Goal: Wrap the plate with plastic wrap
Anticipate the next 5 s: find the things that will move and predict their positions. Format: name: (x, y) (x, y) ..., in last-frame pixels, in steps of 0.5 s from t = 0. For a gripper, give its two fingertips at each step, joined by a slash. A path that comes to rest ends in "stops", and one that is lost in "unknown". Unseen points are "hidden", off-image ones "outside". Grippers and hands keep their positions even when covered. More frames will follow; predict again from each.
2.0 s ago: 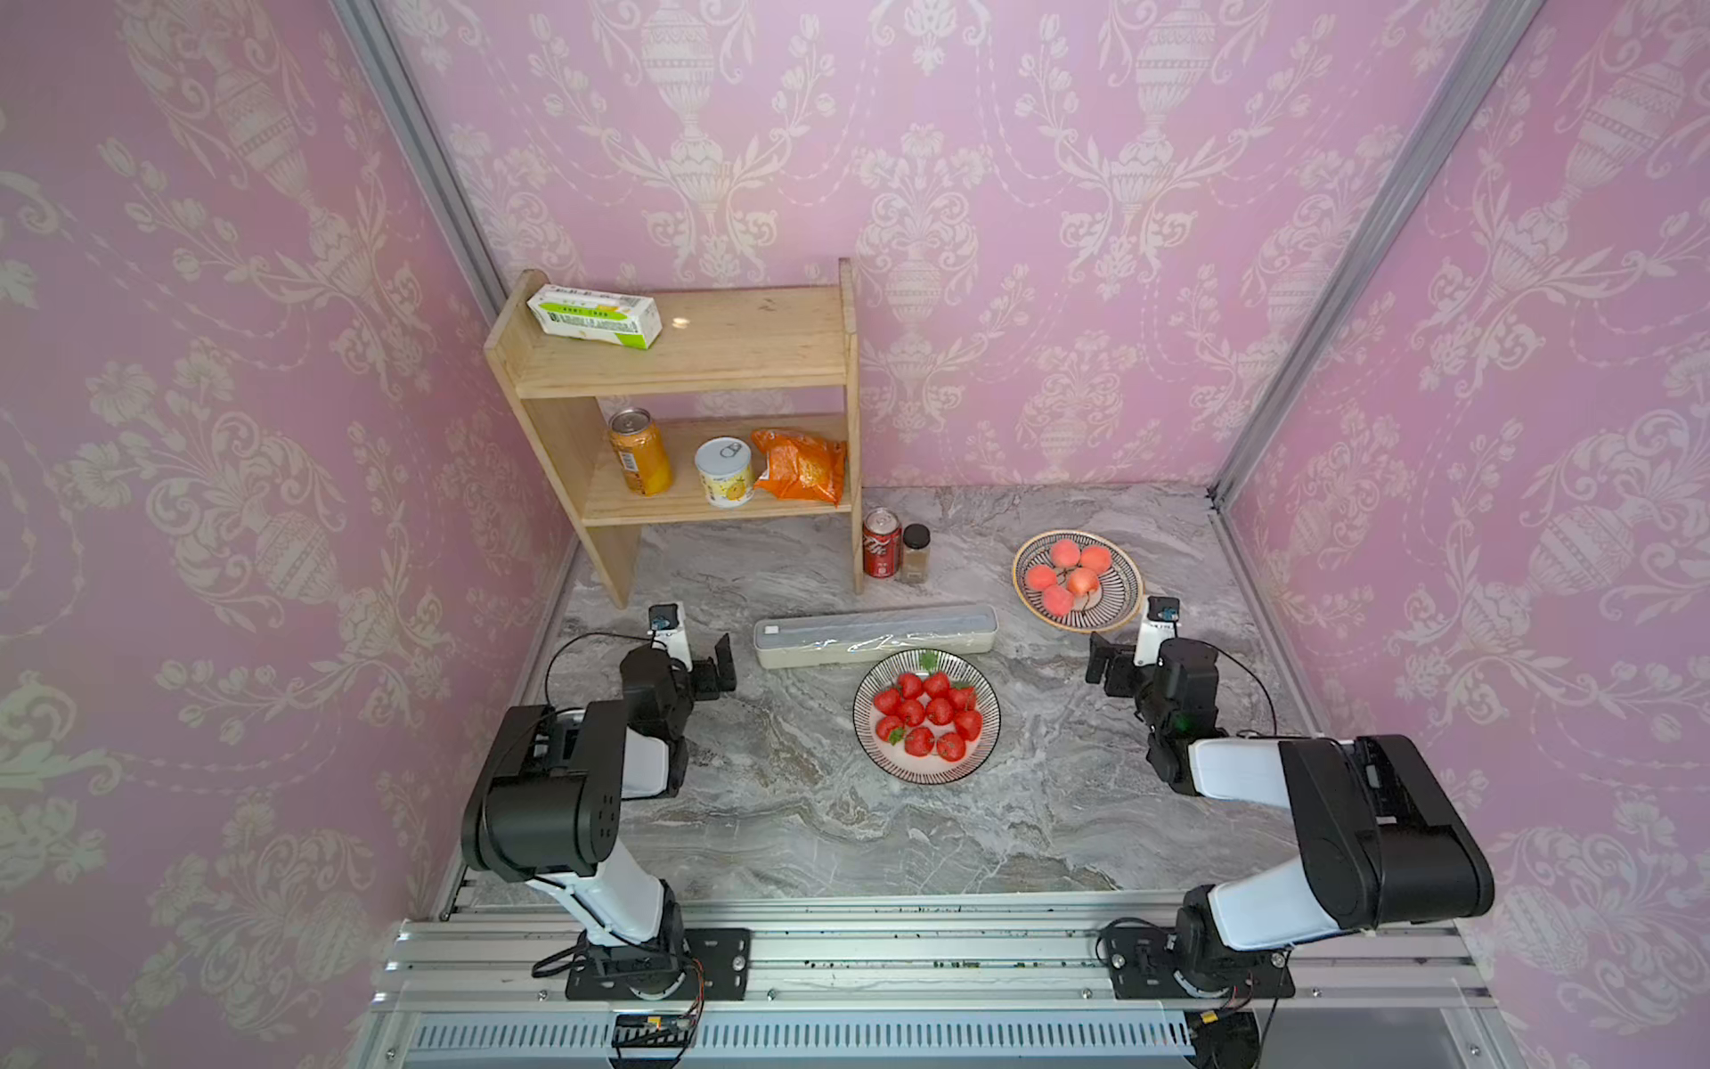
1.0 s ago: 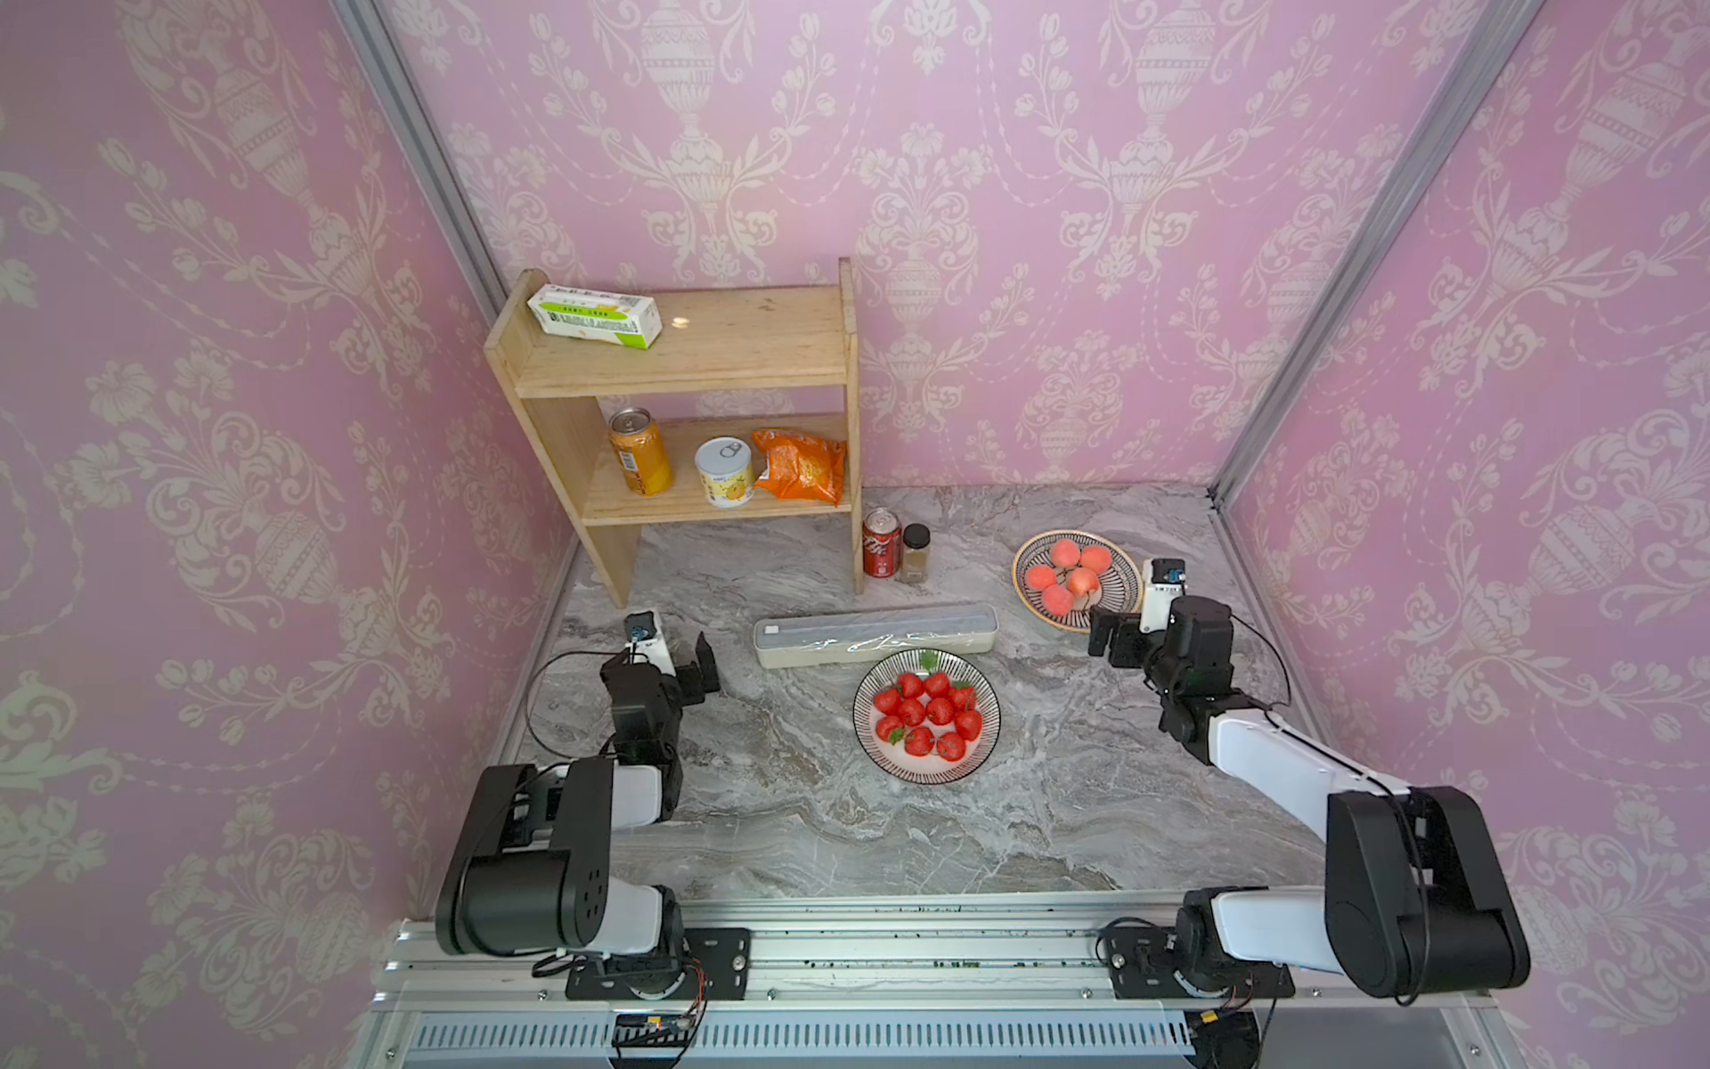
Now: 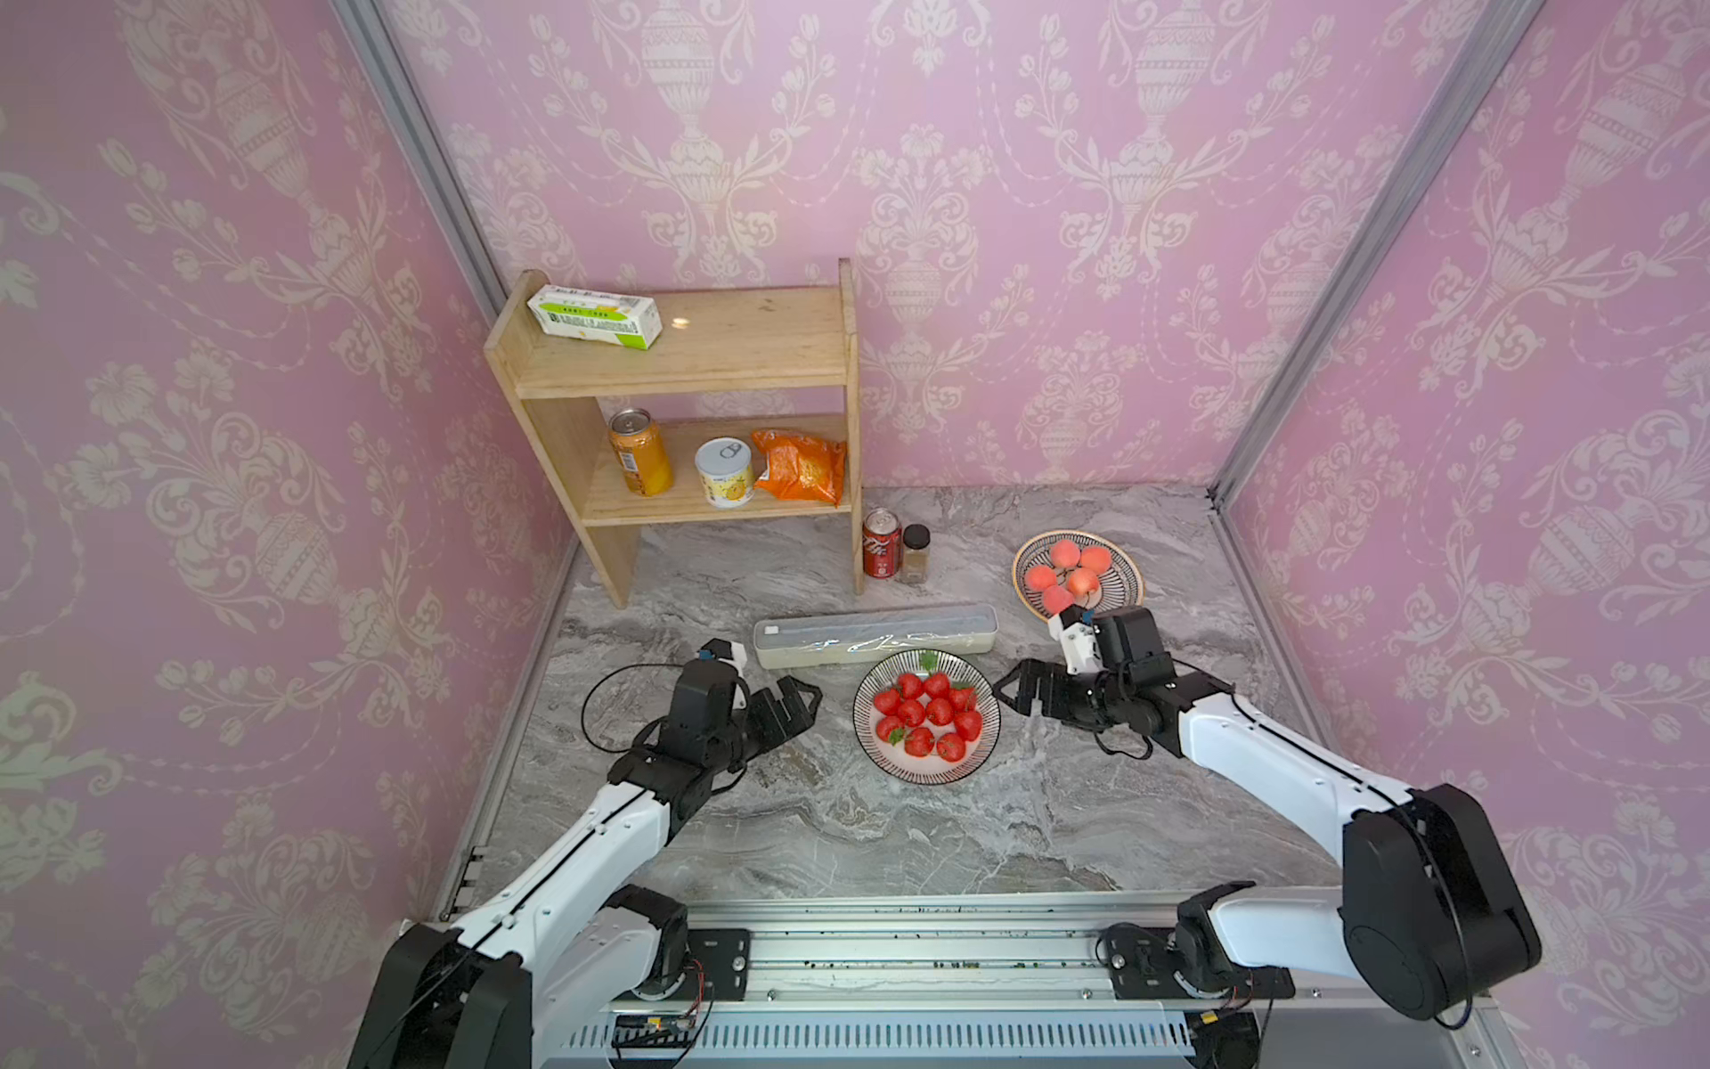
plate of strawberries: (927, 716) (920, 720) (900, 730) stops
robot's left gripper: (771, 722)/(819, 694) (847, 727)/(887, 695) (841, 738)/(885, 707) (762, 707)/(806, 670) (767, 680)/(791, 641) (778, 662)/(793, 626) (790, 658)/(798, 635) (796, 638)/(797, 637) (796, 633)/(796, 632) (793, 618)/(794, 617) (791, 611)/(792, 610)
robot's right gripper: (994, 690)/(1043, 704) (942, 682)/(985, 696) (914, 704)/(957, 718) (931, 678)/(975, 693) (945, 641)/(977, 666) (945, 627)/(967, 650) (945, 626)/(962, 644) (945, 618)/(960, 636) (944, 614)/(953, 626) (950, 601)/(950, 601) (954, 585)/(954, 586)

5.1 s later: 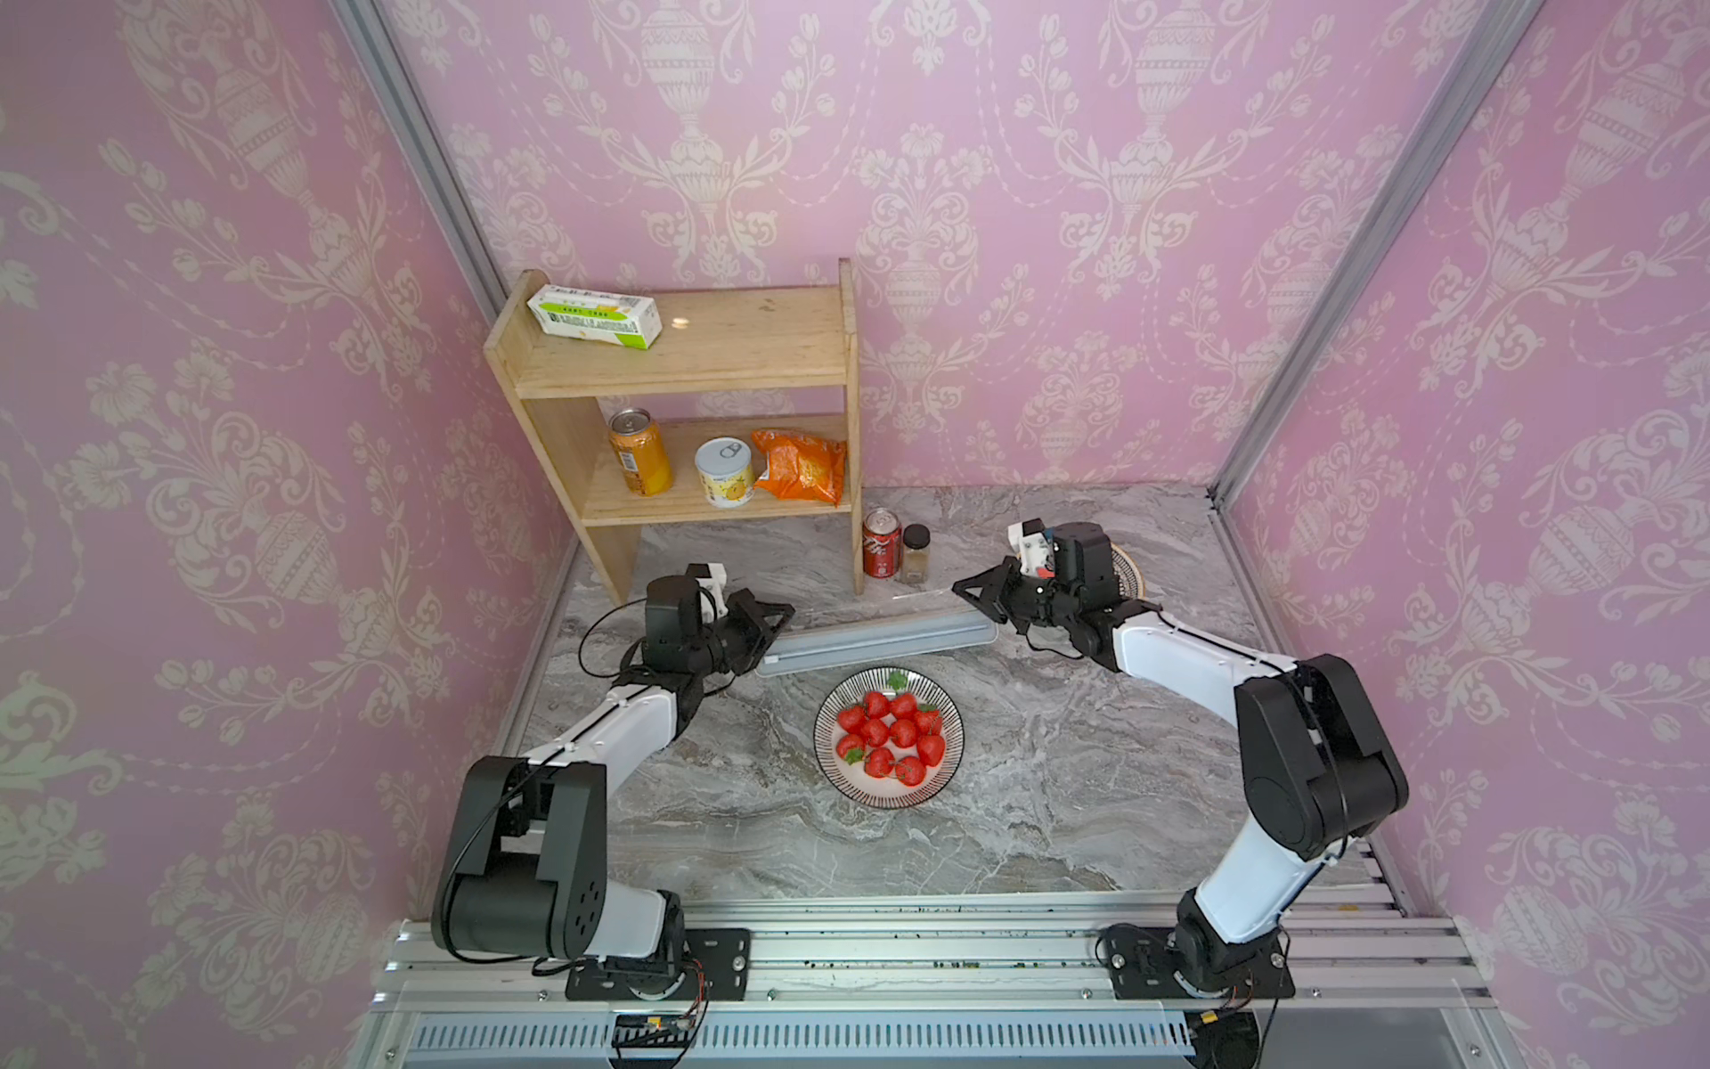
clear plastic wrap sheet: (874, 612) (874, 601) (876, 597) (875, 591) (874, 588) (875, 584) (876, 578) (876, 568) stops
robot's left gripper: (791, 610)/(792, 609) (788, 585)/(789, 585) (788, 583)/(789, 583) (787, 569)/(787, 569) (786, 565)/(787, 564) (786, 559)/(786, 558) (785, 549)/(785, 548) (782, 535)/(783, 535) (780, 522)/(781, 521) stops
robot's right gripper: (955, 585)/(955, 586) (959, 573)/(959, 573) (961, 561)/(961, 562) (960, 548)/(960, 548) (960, 545)/(961, 545) (961, 538)/(961, 539) (961, 522)/(961, 522) (961, 509)/(961, 509) (962, 492)/(963, 492) stops

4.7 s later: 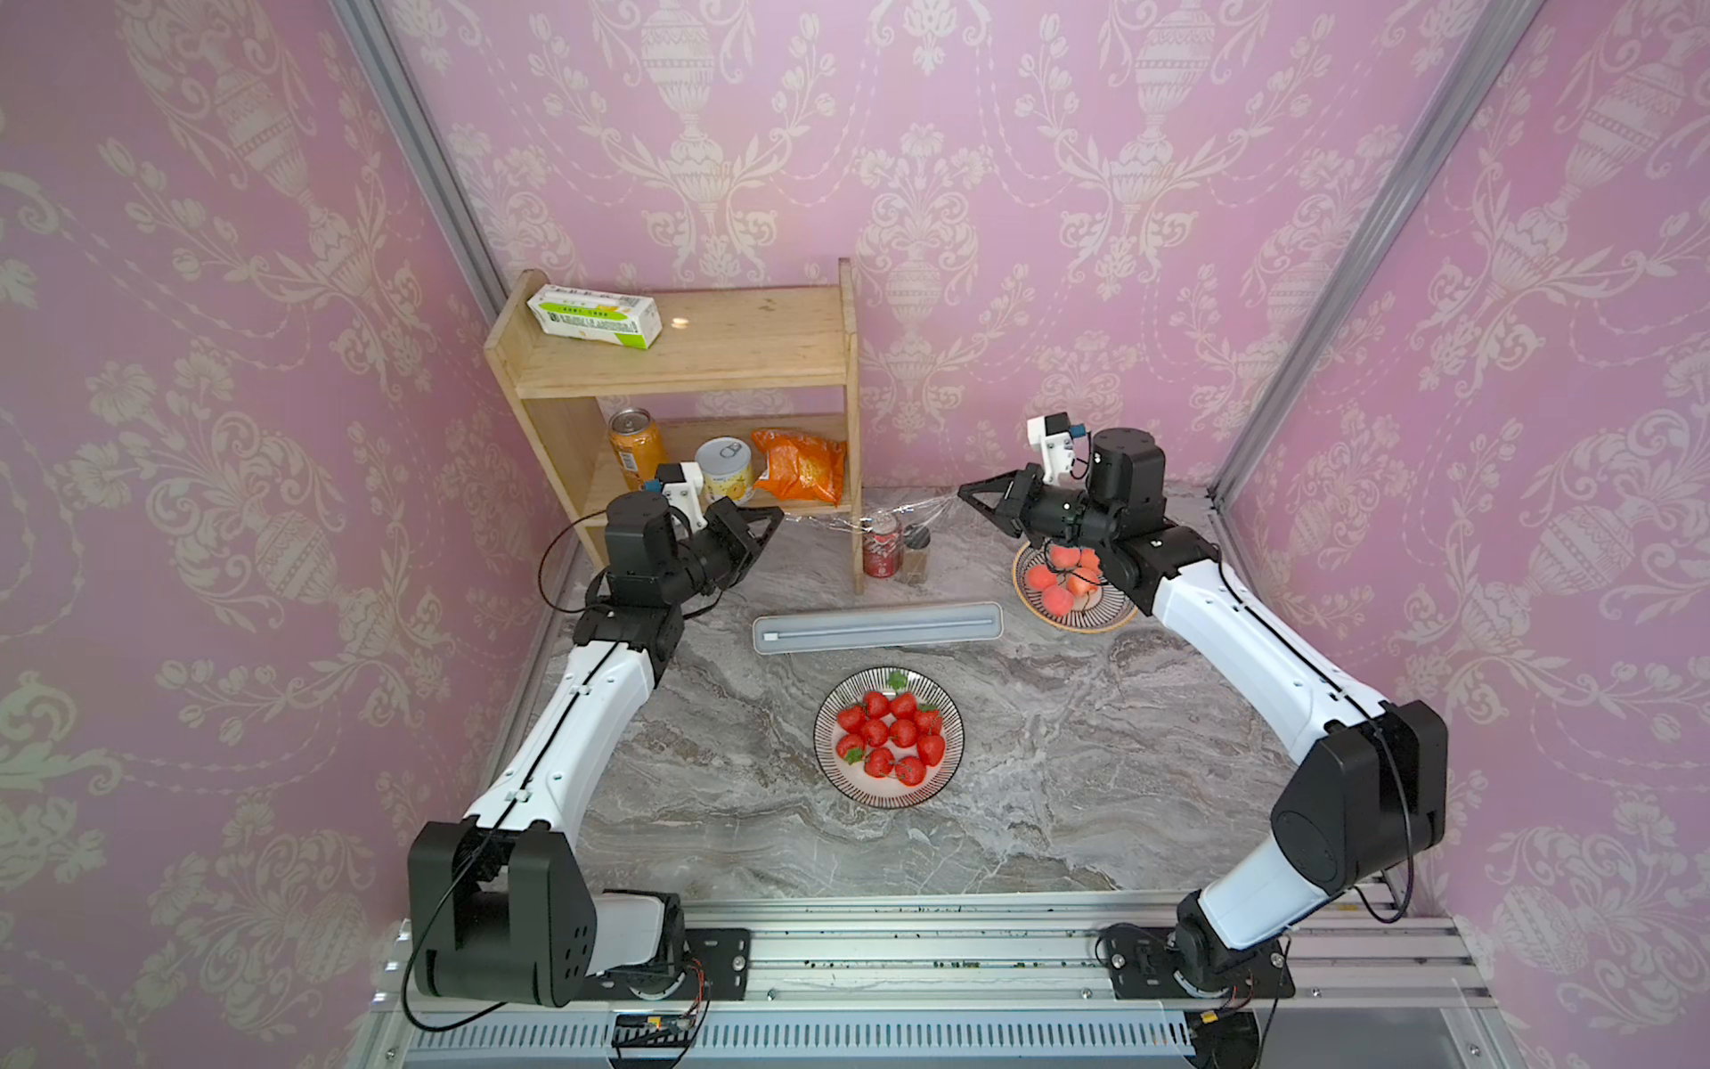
clear plastic wrap sheet: (874, 561) (870, 555) (871, 553) (872, 550) (872, 546) (875, 558) (881, 601) (887, 664) (888, 707) (890, 728) (890, 734)
robot's left gripper: (779, 513)/(780, 512) (779, 504)/(779, 503) (779, 493)/(779, 492) (780, 486)/(780, 485) (779, 482)/(779, 481) (781, 530)/(782, 530) (798, 655)/(799, 655) (802, 740)/(803, 739) (802, 786)/(802, 786) (808, 825)/(810, 824) (816, 829)/(817, 828)
robot's right gripper: (962, 489)/(962, 489) (962, 488)/(962, 488) (967, 470)/(967, 470) (968, 470)/(968, 470) (969, 465)/(969, 465) (974, 510)/(974, 510) (982, 623)/(982, 623) (1000, 726)/(1000, 727) (1002, 786)/(1002, 786) (992, 815)/(992, 815) (986, 811)/(987, 811)

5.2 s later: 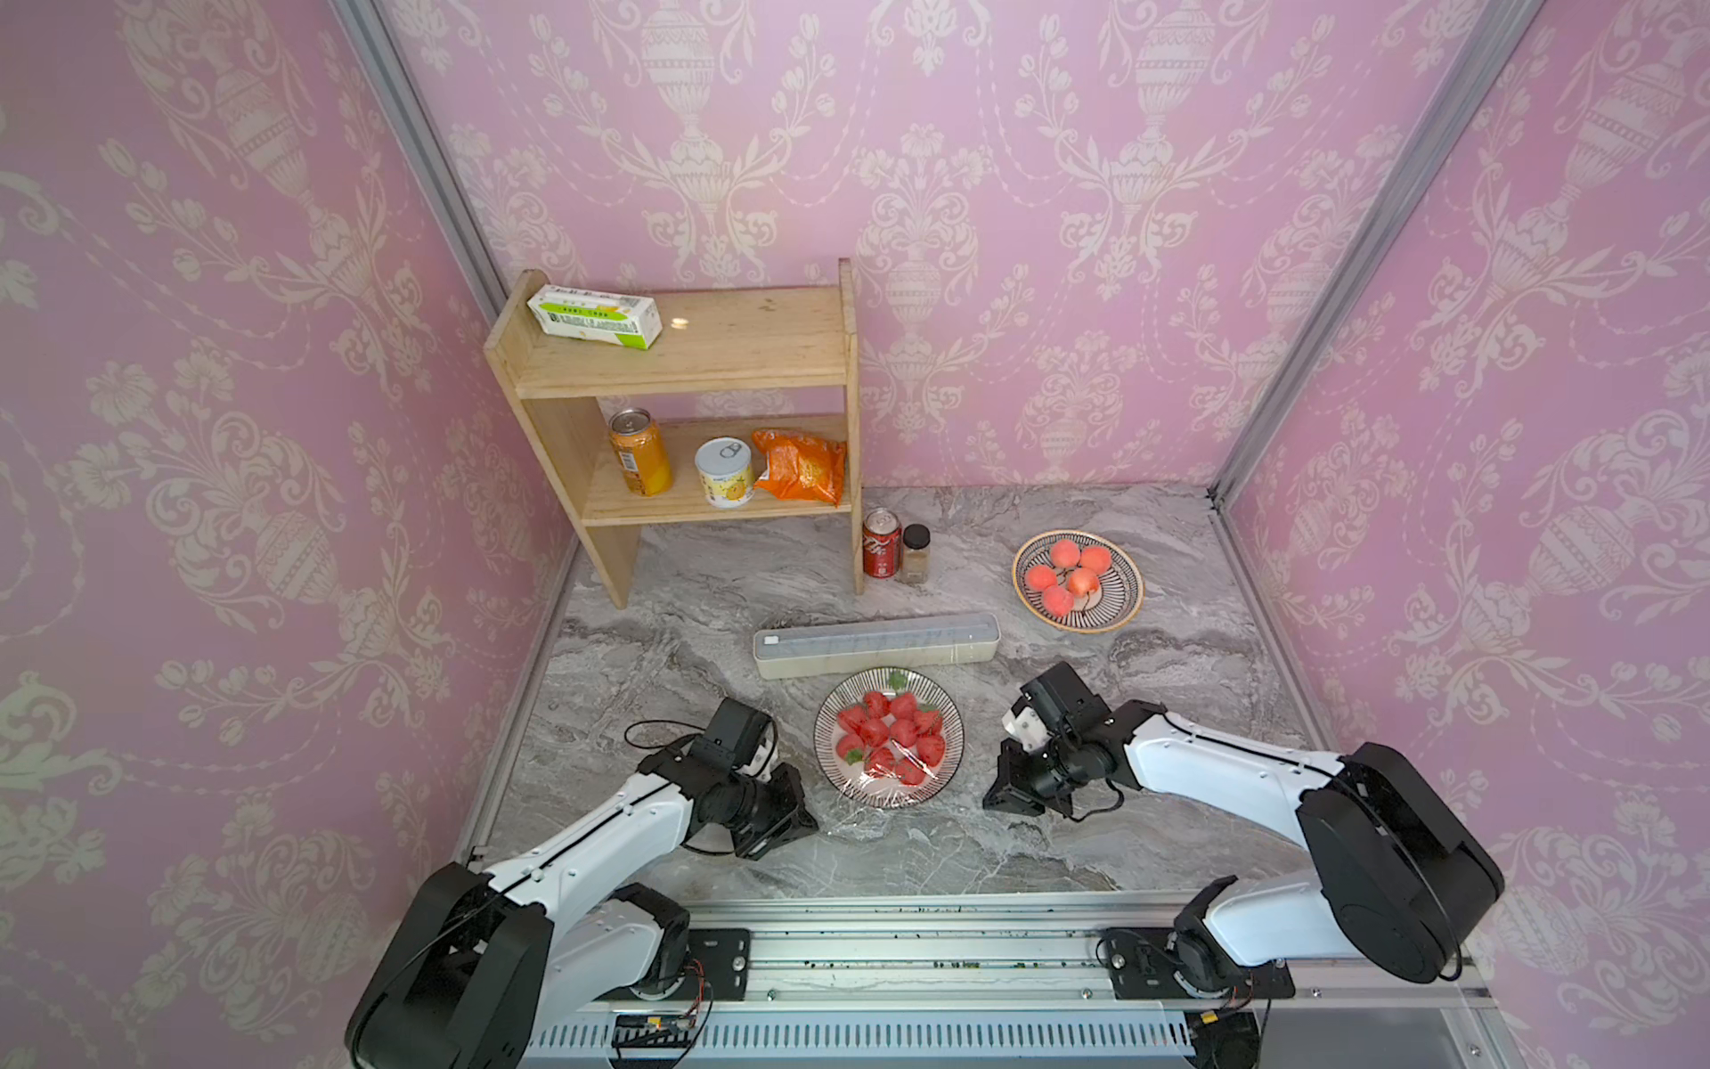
robot's left gripper: (815, 829)/(817, 828) (821, 797)/(822, 797) (816, 772)/(817, 771) (782, 763)/(802, 749) (780, 765)/(813, 728) (819, 755)/(851, 714) (818, 740)/(859, 702) (808, 714)/(856, 680) (821, 715)/(868, 683) (822, 730)/(871, 698) (757, 717)/(810, 685)
robot's right gripper: (984, 804)/(985, 804) (969, 775)/(969, 775) (967, 758)/(967, 758) (984, 736)/(1004, 747) (962, 737)/(1007, 767) (918, 714)/(960, 746) (919, 716)/(964, 744) (921, 700)/(971, 723) (903, 707)/(953, 728) (911, 732)/(961, 753) (950, 711)/(1003, 718)

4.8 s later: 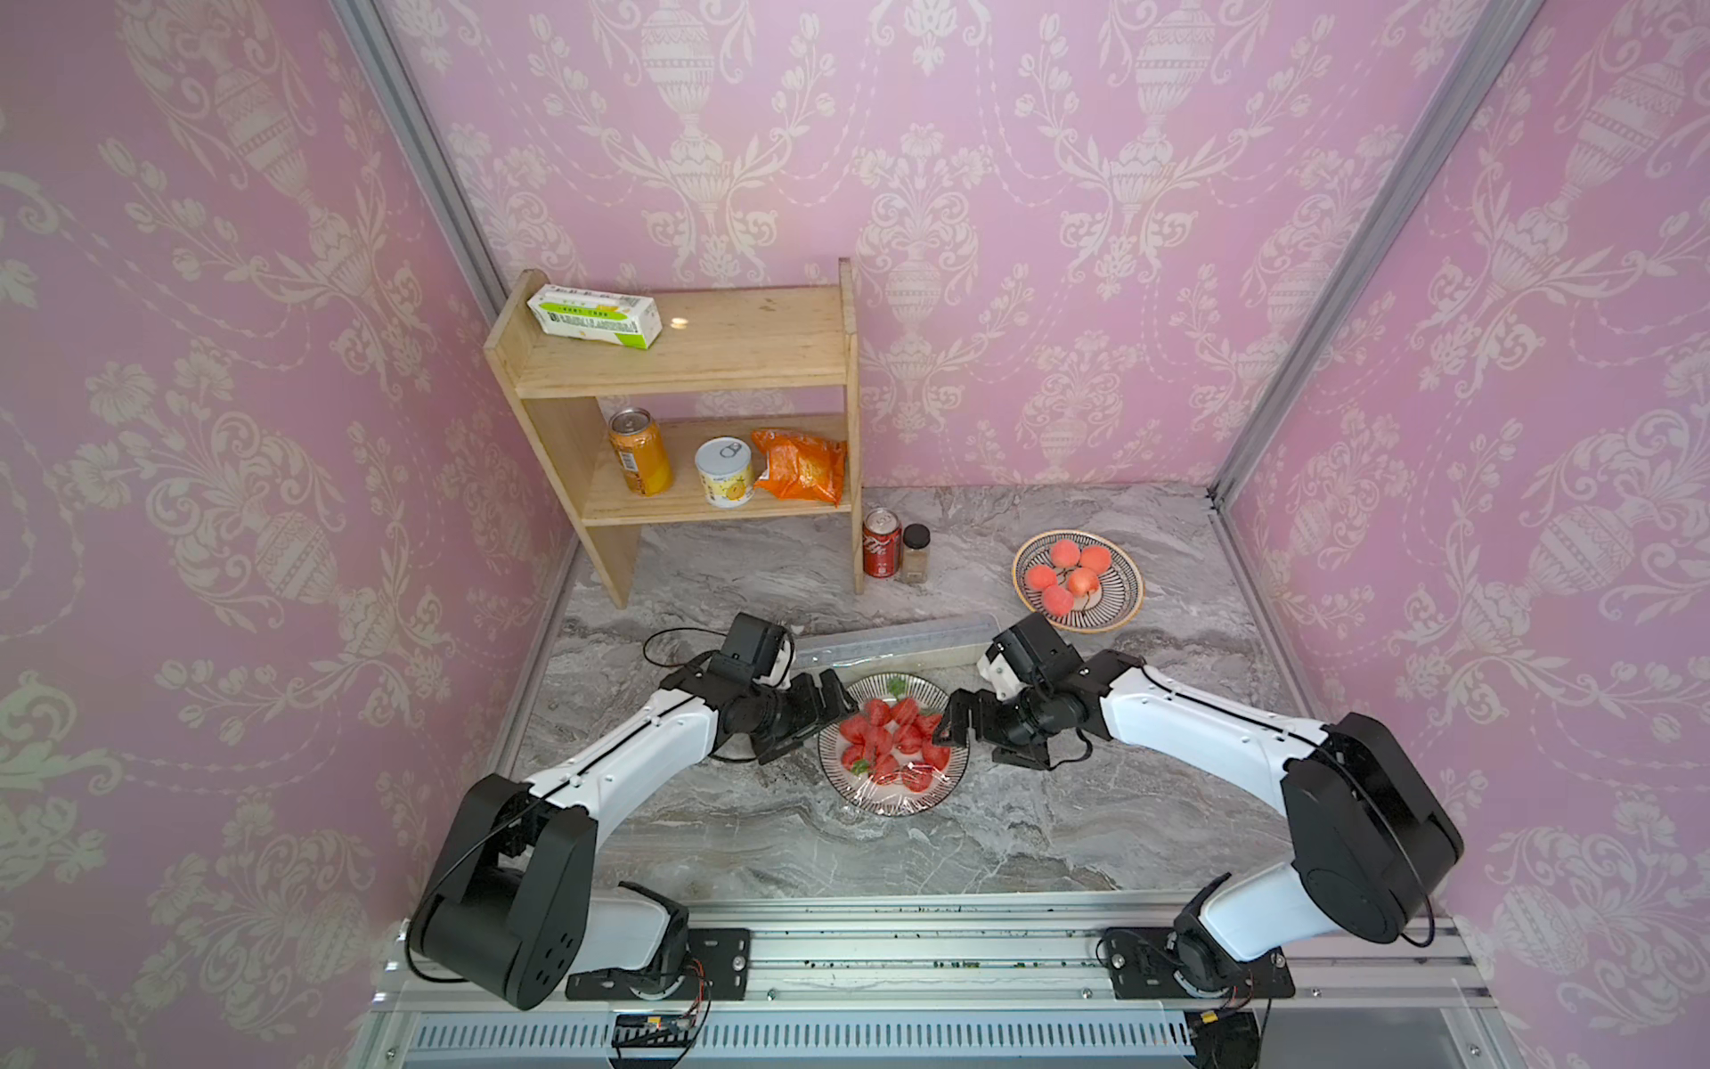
robot's left gripper: (802, 741)/(855, 709) (726, 682)/(758, 656) (742, 668)/(761, 650) (743, 668)/(758, 654) (744, 665)/(758, 652) (744, 665)/(758, 653) (744, 663)/(758, 651) (744, 663)/(758, 651) (745, 663)/(758, 651) (712, 677)/(754, 647) (761, 726)/(799, 684)
robot's right gripper: (935, 739)/(991, 756) (860, 645)/(898, 638) (775, 635)/(806, 623) (758, 642)/(787, 628) (766, 649)/(793, 634) (782, 647)/(808, 631) (847, 638)/(874, 623) (925, 627)/(954, 613) (979, 618)/(1012, 606) (996, 612)/(1057, 605) (949, 688)/(1000, 701)

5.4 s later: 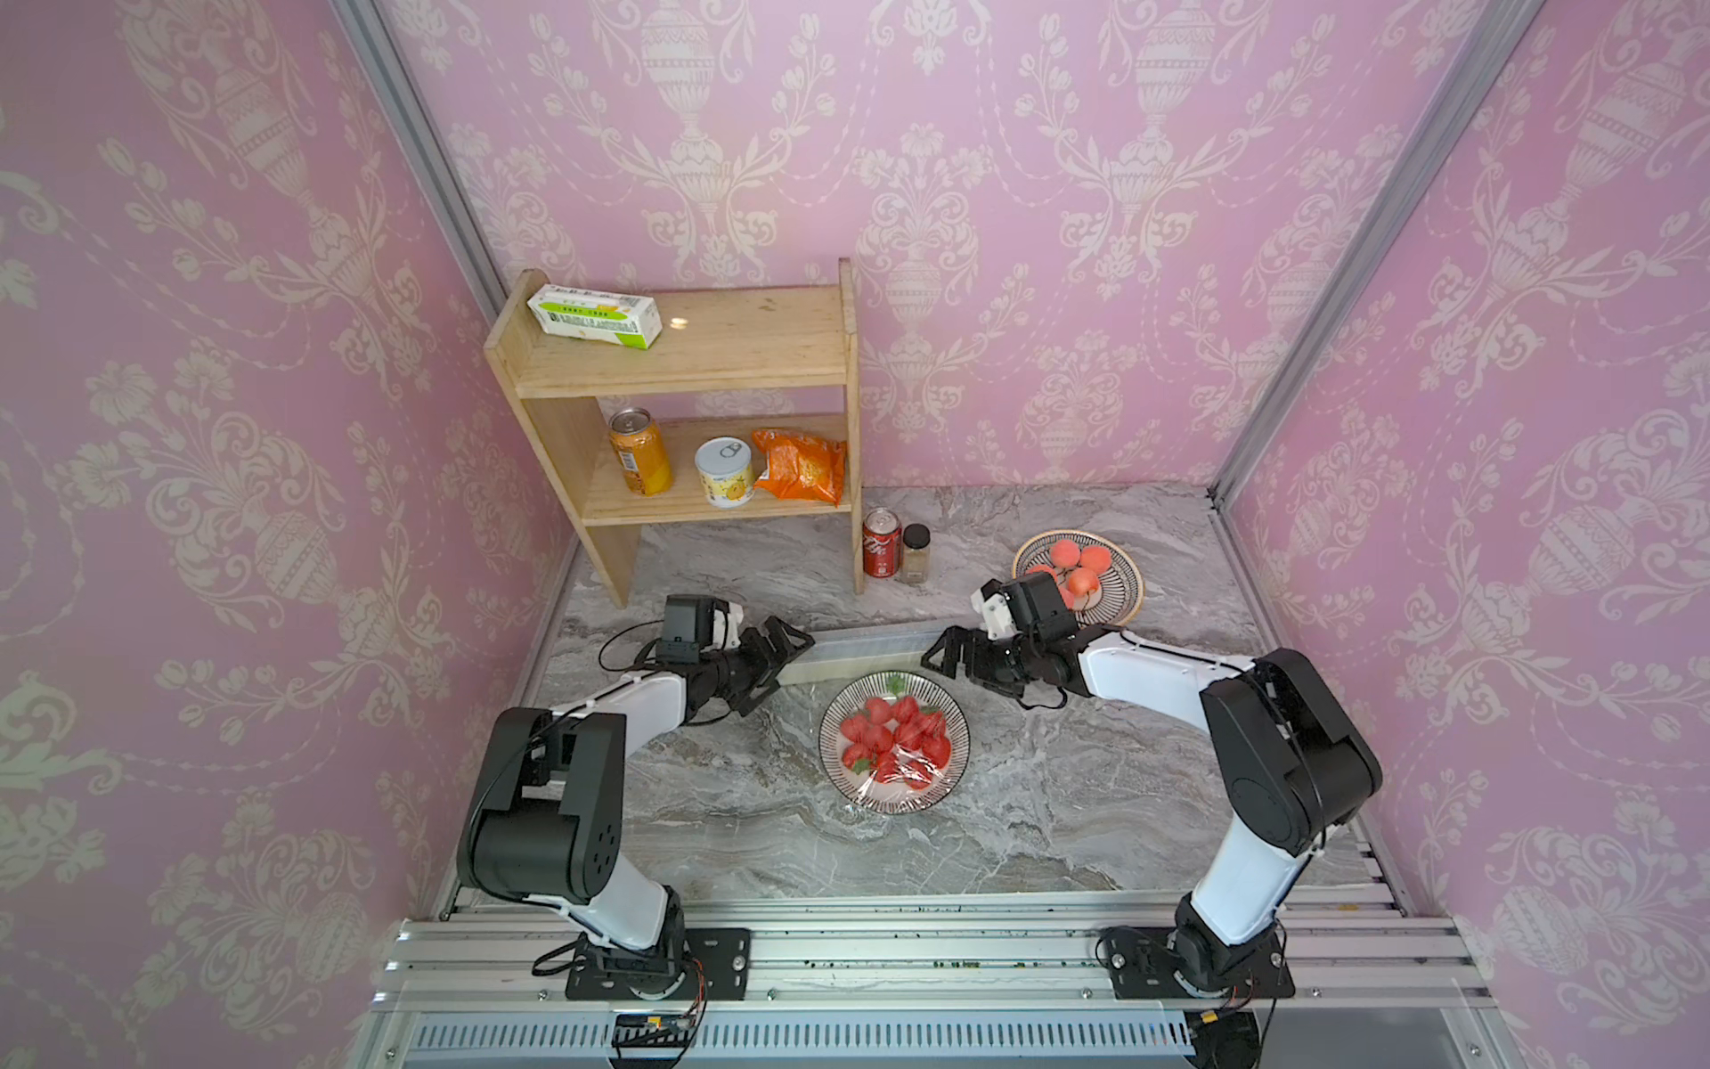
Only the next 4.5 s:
robot's left gripper: (779, 683)/(812, 642) (765, 665)/(804, 628) (830, 646)/(866, 623) (834, 677)/(871, 654) (831, 709)/(868, 685) (826, 726)/(867, 701) (791, 760)/(838, 730) (820, 784)/(858, 740) (793, 736)/(834, 694) (794, 793)/(833, 747)
robot's right gripper: (924, 660)/(970, 676) (946, 645)/(995, 656) (905, 661)/(947, 667) (899, 667)/(940, 674) (895, 704)/(937, 714) (902, 715)/(947, 730) (920, 716)/(969, 731) (893, 745)/(941, 764) (886, 767)/(937, 784) (913, 732)/(964, 752)

